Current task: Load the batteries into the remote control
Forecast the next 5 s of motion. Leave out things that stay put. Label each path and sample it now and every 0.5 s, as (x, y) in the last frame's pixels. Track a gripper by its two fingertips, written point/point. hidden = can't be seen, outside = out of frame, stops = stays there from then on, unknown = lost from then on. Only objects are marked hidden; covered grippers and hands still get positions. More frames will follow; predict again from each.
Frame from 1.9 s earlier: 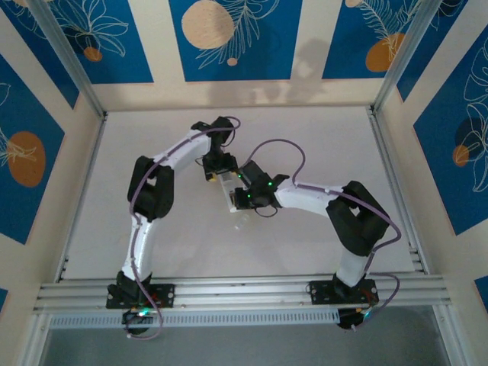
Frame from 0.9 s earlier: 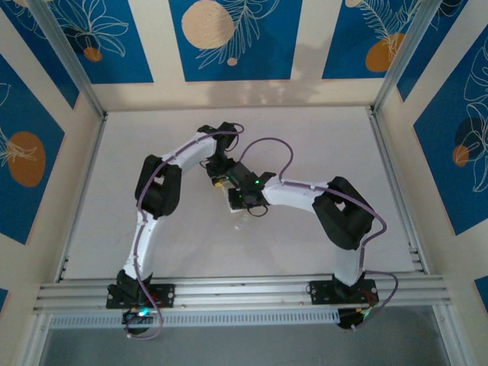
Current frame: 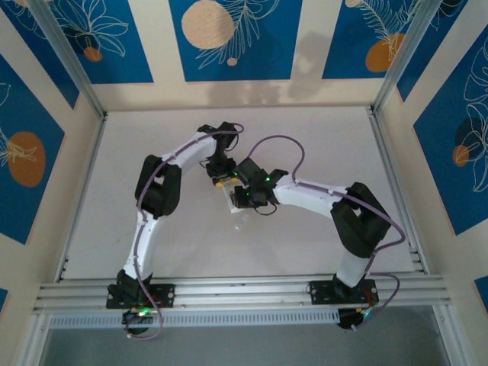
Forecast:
robot's left gripper: (224, 185)/(233, 182) (224, 185)/(233, 183) (224, 186)/(233, 183) (224, 186)/(233, 183) (224, 186)/(233, 183) (224, 185)/(232, 183) (224, 186)/(233, 183) (226, 179)/(237, 175) (222, 180)/(240, 175) (195, 160)/(213, 152) (175, 167)/(194, 156)
robot's right gripper: (239, 201)/(244, 201) (236, 201)/(240, 201) (236, 203)/(240, 203) (235, 203)/(238, 203) (237, 203)/(239, 202) (237, 203)/(239, 202) (235, 195)/(240, 194) (247, 192)/(252, 192) (242, 195)/(246, 195) (232, 186)/(236, 185) (234, 192)/(238, 191)

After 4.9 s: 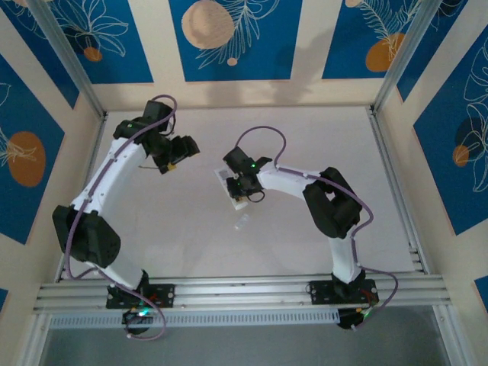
black and copper battery: (239, 196) (238, 196) (233, 188) (242, 194) (238, 197) (238, 197) hidden hidden hidden hidden hidden
robot's left gripper: (176, 165)/(194, 154) (174, 166)/(193, 155) (174, 167)/(193, 156) (175, 167)/(194, 156) (176, 168)/(194, 157) (177, 168)/(195, 157) (207, 171)/(224, 162) (222, 178)/(237, 171) (222, 184)/(235, 178) stops
robot's right gripper: (234, 192)/(239, 191) (234, 192)/(237, 191) (233, 182)/(236, 181) (239, 191)/(242, 190) (237, 196)/(240, 195) (233, 194)/(238, 192) (241, 196)/(247, 195) (239, 199)/(243, 199) stops

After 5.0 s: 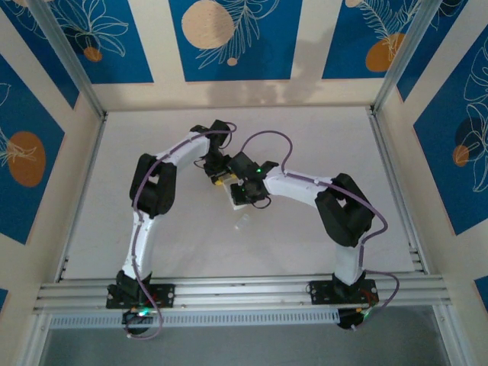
robot's right gripper: (238, 199)/(242, 199) (239, 198)/(242, 197) (238, 197)/(241, 197) (238, 197)/(241, 197) (239, 198)/(241, 197) (238, 198)/(241, 197) (238, 197)/(241, 197) (238, 196)/(241, 195) (235, 189)/(240, 188) (233, 192)/(237, 191) (234, 198)/(237, 197)

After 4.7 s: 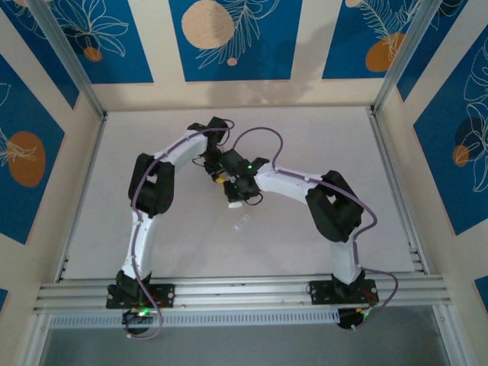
robot's left gripper: (225, 181)/(236, 175) (226, 181)/(236, 175) (226, 180)/(236, 175) (226, 178)/(235, 173) (226, 177)/(235, 173) (225, 179)/(237, 173) (215, 153)/(232, 144) (201, 175)/(219, 167) (192, 173)/(212, 164) (191, 174)/(211, 166) (184, 174)/(203, 165)
robot's right gripper: (232, 197)/(236, 196) (234, 198)/(238, 197) (235, 197)/(237, 197) (236, 198)/(238, 197) (235, 198)/(238, 197) (237, 187)/(241, 186) (248, 205)/(257, 206) (238, 221)/(253, 222) (234, 226)/(242, 227) (230, 220)/(238, 219) (231, 222)/(237, 220)

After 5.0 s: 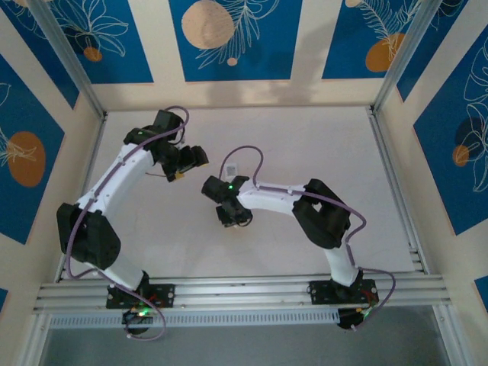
white battery cover: hidden hidden hidden (250, 171) (245, 167) (243, 164) (245, 165) (246, 168) (245, 166) (245, 165) (241, 158)
robot's left gripper: (184, 174)/(203, 165) (184, 175)/(203, 165) (186, 176)/(205, 165) (197, 155)/(210, 159) (240, 161)/(246, 179) (239, 158)/(245, 178) (236, 148)/(243, 175) (237, 147)/(243, 174) (250, 158)/(251, 173) (248, 162)/(249, 170) (246, 160)/(248, 166)
robot's right gripper: (231, 222)/(237, 220) (232, 225)/(238, 223) (234, 225)/(235, 225) (243, 176)/(243, 176) (239, 161)/(239, 161) (240, 158)/(240, 158) (241, 157)/(241, 157) (243, 162)/(243, 162) (241, 162)/(241, 162) (241, 159)/(241, 160) (243, 154)/(245, 158)

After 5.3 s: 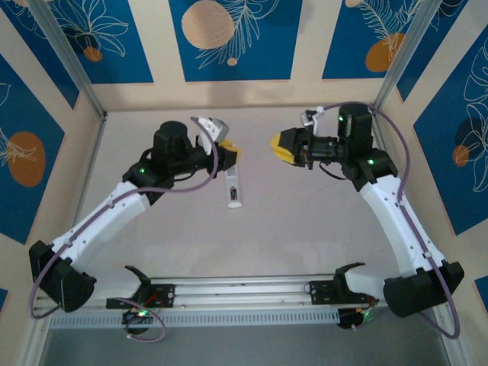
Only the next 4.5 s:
white battery cover: (236, 152) (236, 165) (234, 187) (233, 191) (234, 192) stops
robot's left gripper: (237, 148)/(241, 152) (236, 172)/(242, 172) (233, 183)/(238, 182) (230, 188)/(235, 187) (231, 189)/(236, 188) (231, 190)/(236, 189) (233, 193)/(238, 192) (232, 193)/(237, 192) (230, 193)/(237, 192) (224, 194)/(235, 192)
robot's right gripper: (270, 143)/(273, 149) (292, 159)/(295, 166) (292, 167)/(298, 177) (293, 171)/(300, 180) stops

